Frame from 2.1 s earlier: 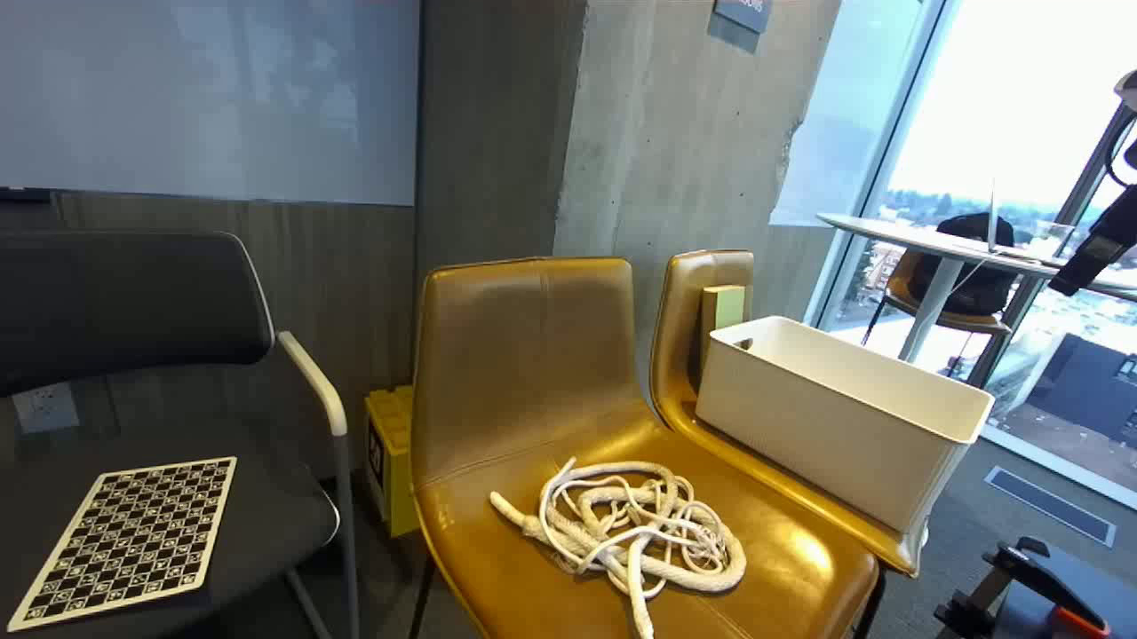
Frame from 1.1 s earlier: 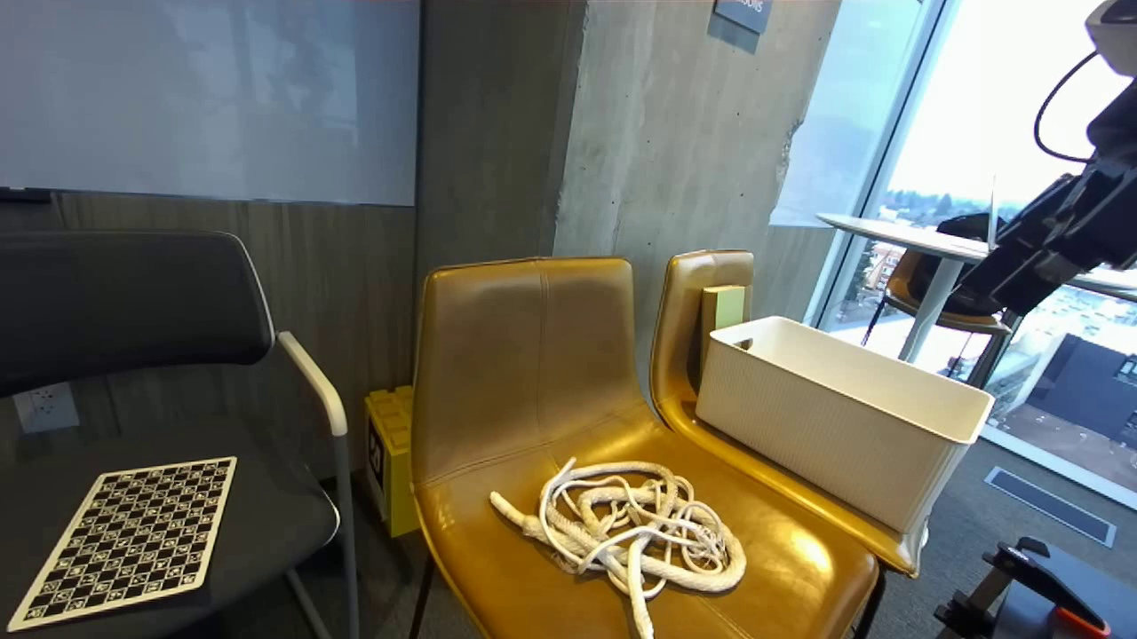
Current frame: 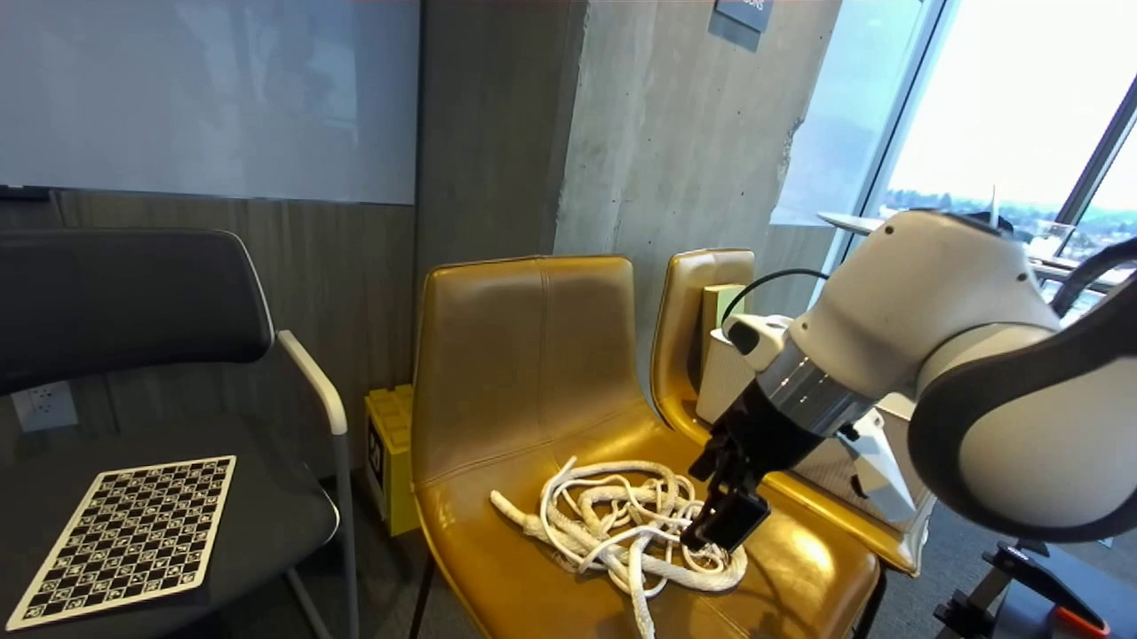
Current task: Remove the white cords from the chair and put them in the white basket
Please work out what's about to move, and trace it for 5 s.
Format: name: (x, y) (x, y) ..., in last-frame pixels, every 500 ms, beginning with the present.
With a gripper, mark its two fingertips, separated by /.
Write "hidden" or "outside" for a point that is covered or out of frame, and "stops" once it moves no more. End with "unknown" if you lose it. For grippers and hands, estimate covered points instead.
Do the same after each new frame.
thick white rope: (583, 515) (583, 515) (586, 515) (614, 528) (654, 534) (671, 486) (734, 306) (795, 170) (869, 133) (885, 214) (899, 284)
thin white cord: (640, 524) (640, 524) (643, 525) (678, 534) (714, 538) (714, 470) (723, 331) (771, 222) (844, 185) (862, 244) (878, 295)
thick white rope: (661, 541) (661, 541) (666, 541) (703, 544) (742, 561) (738, 556) (715, 500) (663, 441) (648, 469) stops
thin white cord: (650, 541) (650, 541) (654, 541) (685, 550) (716, 564) (701, 551) (673, 466) (674, 415) (675, 442) stops
gripper: (695, 478)/(689, 541) (654, 482)/(646, 541) (658, 503)/(648, 564) (691, 533)/(689, 566) (737, 548)/(737, 548) (724, 422)/(724, 422) (743, 238)/(743, 238) (815, 96)/(815, 96) (888, 73)/(888, 73) (899, 166)/(899, 166) (896, 243)/(896, 243)

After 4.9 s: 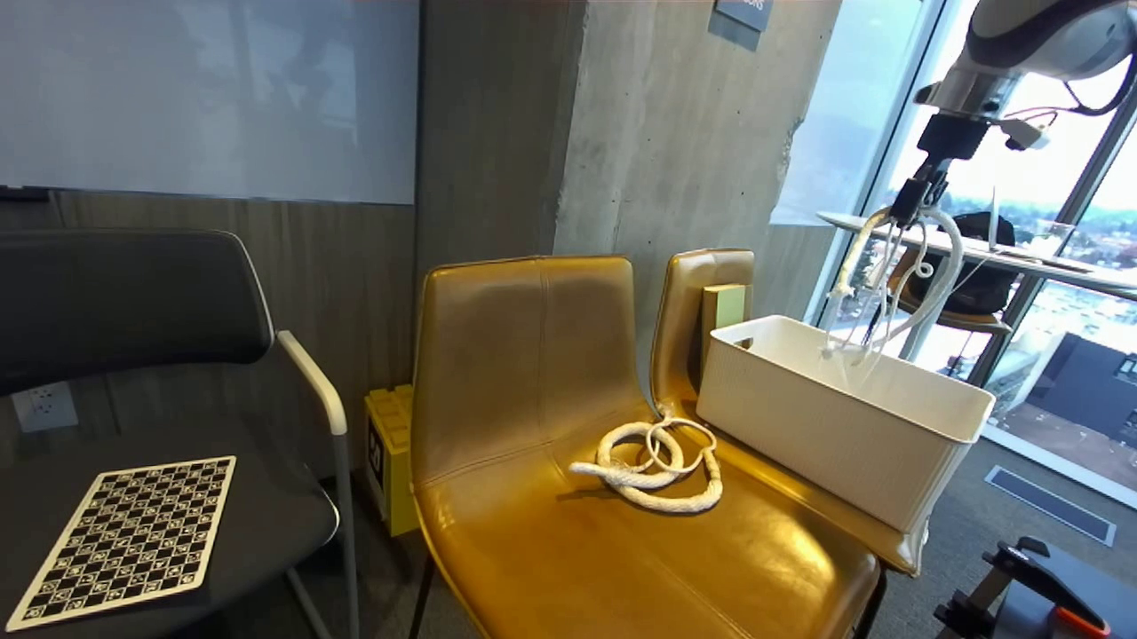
gripper: (900, 235)/(900, 235) (866, 287)/(865, 287) (865, 276)/(851, 283) (850, 220)/(828, 231) (788, 237)/(775, 259) (727, 337)/(722, 380) (690, 408)/(683, 458) (667, 448)/(658, 497) (661, 438)/(649, 482) (663, 457)/(653, 498) (663, 475)/(659, 491)

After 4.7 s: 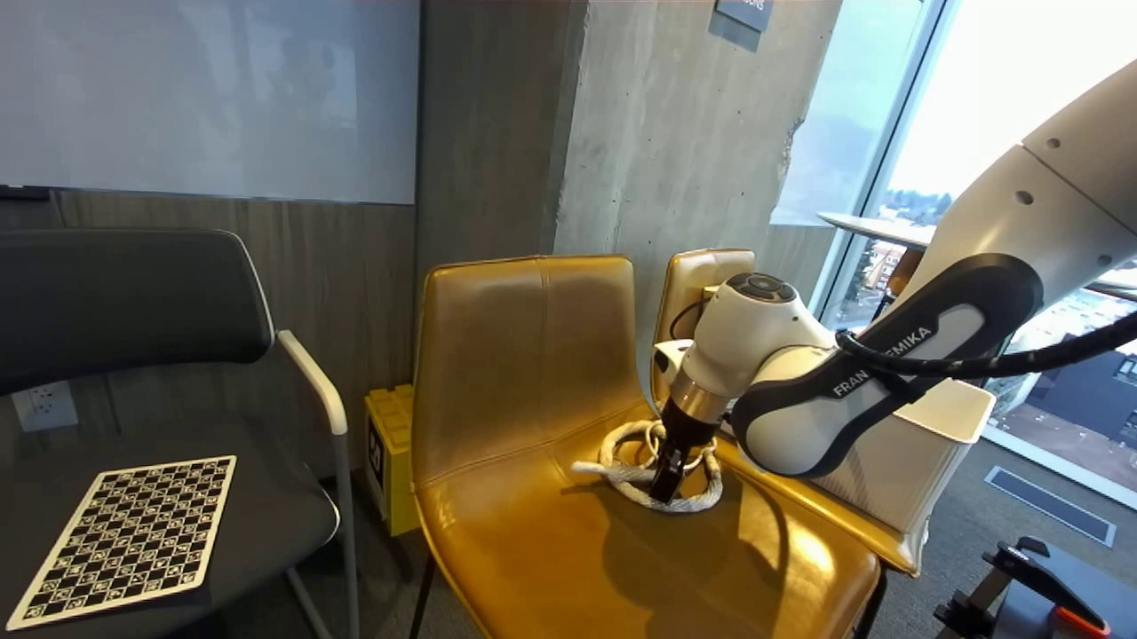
thick white rope: (650, 469) (663, 474) (679, 465) (725, 406) (805, 314) (783, 374) (764, 415) stops
thin white cord: (677, 444) (685, 450) (696, 438) (734, 374) (812, 301) (885, 246) (892, 243) (869, 261) hidden hidden hidden
gripper: (662, 460)/(654, 493) (666, 484)/(664, 491) (696, 454)/(696, 454) (732, 306)/(732, 306) (845, 199)/(845, 199) (932, 141)/(932, 141) (917, 132)/(917, 132) (897, 182)/(896, 182) (883, 201)/(875, 208) (843, 214)/(853, 237) (798, 254)/(834, 291)

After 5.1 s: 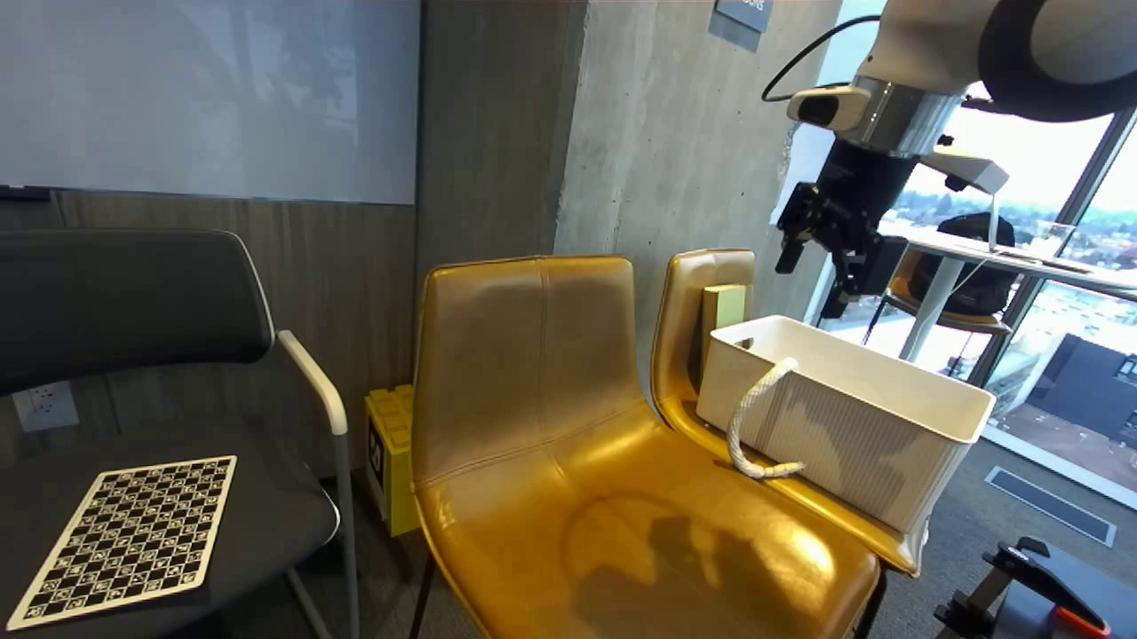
thick white rope: (764, 415) (764, 415) (764, 415) (764, 416) (766, 417) (771, 414) (788, 366) (826, 314) (856, 318) hidden hidden
gripper: (784, 273)/(827, 314) (747, 331)/(803, 376) (736, 358)/(790, 398) (735, 368)/(785, 404) (744, 387)/(767, 405) (767, 394)/(771, 398) (792, 338)/(795, 342) (842, 242)/(844, 245) (872, 301)/(878, 308) (870, 307)/(887, 331) (879, 317)/(907, 337)

